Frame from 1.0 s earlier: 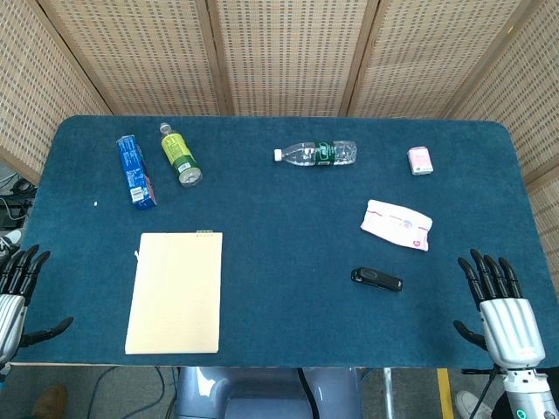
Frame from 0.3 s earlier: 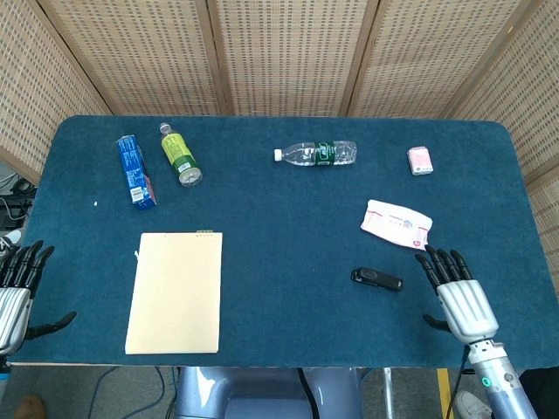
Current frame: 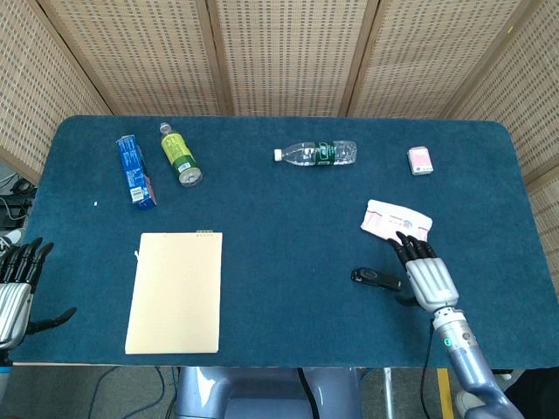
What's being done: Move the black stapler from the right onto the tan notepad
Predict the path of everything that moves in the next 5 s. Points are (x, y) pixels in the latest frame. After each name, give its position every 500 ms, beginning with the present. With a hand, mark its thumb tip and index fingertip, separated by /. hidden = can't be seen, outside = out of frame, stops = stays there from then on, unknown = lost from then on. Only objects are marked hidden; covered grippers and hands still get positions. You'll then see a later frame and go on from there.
black stapler: (376, 279) (376, 279) (376, 279) (376, 278) (361, 274) (296, 286) (252, 314) (245, 314) (240, 315) stops
left robot hand: (76, 308)/(52, 244) (75, 306)/(52, 242) (77, 306)/(54, 242) (78, 306)/(55, 242) (76, 304)/(52, 239) (70, 297)/(44, 234) (62, 292)/(33, 230) (63, 291)/(34, 230) (63, 290)/(34, 230) (71, 291)/(46, 231) (87, 295)/(70, 232)
right robot hand: (396, 297)/(388, 239) (383, 293)/(376, 258) (377, 292)/(373, 264) (381, 288)/(376, 264) (368, 285)/(360, 261) (306, 292)/(287, 270) (259, 313)/(233, 303) (249, 313)/(225, 308) (240, 312)/(214, 308) (271, 293)/(238, 277) (362, 258)/(329, 219)

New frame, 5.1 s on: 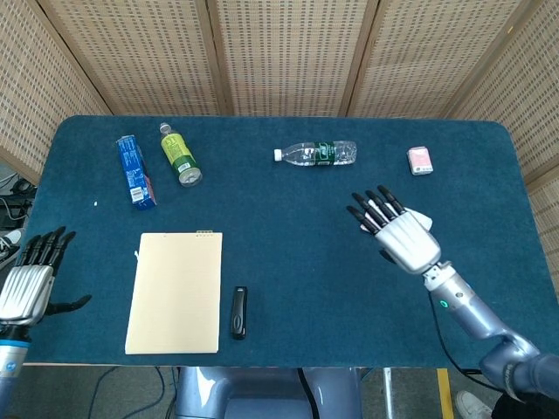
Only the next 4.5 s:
black stapler: (239, 312) (239, 312) (239, 312) (239, 312) (239, 312) (239, 312) (244, 312) (231, 297) (184, 289) (168, 287)
left robot hand: (91, 296)/(75, 232) (163, 304)/(190, 252) (211, 316)/(255, 302) (226, 319)/(259, 314) (229, 318)/(260, 313) (233, 321)/(265, 318) (236, 321)/(261, 319) (224, 309)/(245, 308) (177, 299)/(198, 295) (163, 297)/(185, 281)
right robot hand: (380, 251)/(347, 207) (425, 303)/(419, 242) (435, 299)/(435, 237) (439, 297)/(443, 234) (440, 295)/(445, 232) (442, 294)/(448, 230) (442, 295)/(449, 231) (441, 296)/(447, 232) (435, 301)/(438, 237) (432, 303)/(434, 240)

